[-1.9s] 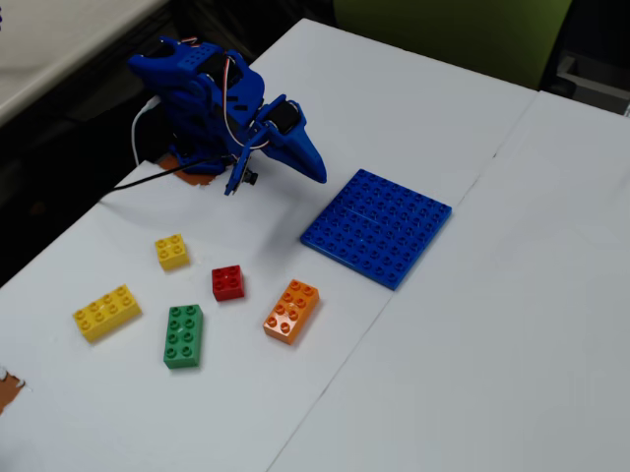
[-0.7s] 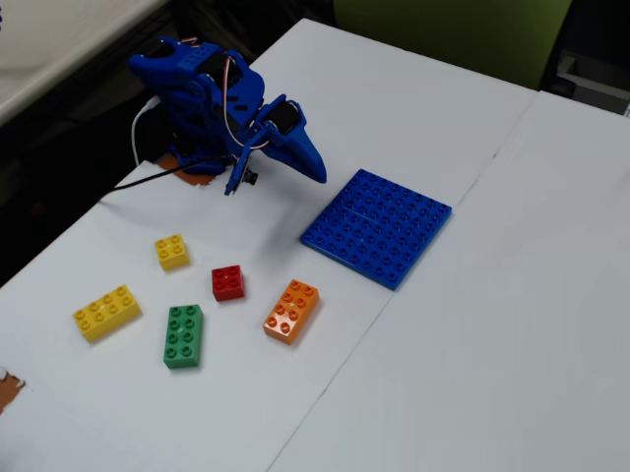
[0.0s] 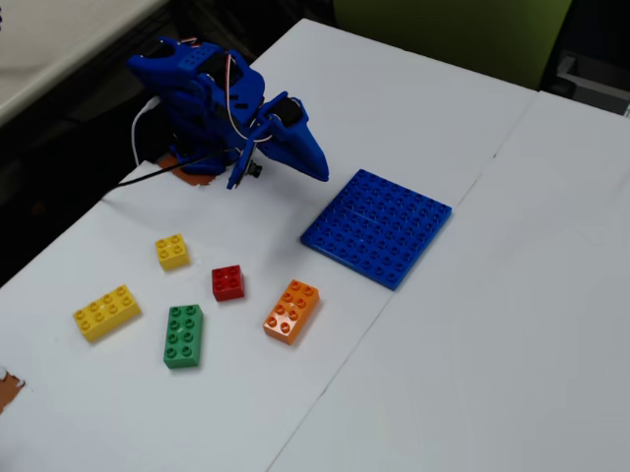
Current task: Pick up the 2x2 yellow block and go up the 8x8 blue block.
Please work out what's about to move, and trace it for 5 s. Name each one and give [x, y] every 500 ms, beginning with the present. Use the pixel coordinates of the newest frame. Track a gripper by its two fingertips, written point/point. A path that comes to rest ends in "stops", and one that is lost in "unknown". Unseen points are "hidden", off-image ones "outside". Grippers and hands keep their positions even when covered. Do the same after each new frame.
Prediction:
blue robot gripper: [325, 182]/[328, 178] [315, 161]/[319, 155] [231, 153]/[256, 140] [191, 172]/[218, 159] [151, 191]/[180, 178] [149, 228]/[177, 215] [151, 247]/[181, 233] [157, 257]/[187, 246] [159, 259]/[189, 249] [165, 256]/[194, 246] [175, 212]/[204, 199]

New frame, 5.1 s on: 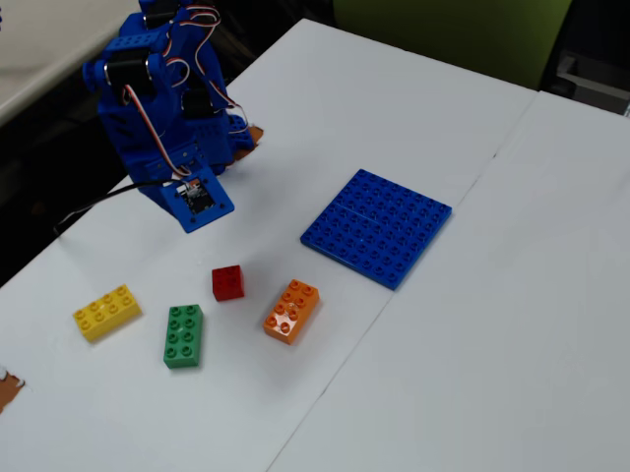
small yellow 2x2 block: hidden [300, 163] [319, 165] [350, 168] [375, 171] stops
blue robot gripper: [177, 202]/[206, 188] [256, 181]/[282, 160] [308, 175]/[331, 151] [341, 179]/[362, 154] [368, 182]/[385, 158] [367, 185]/[385, 161] stops

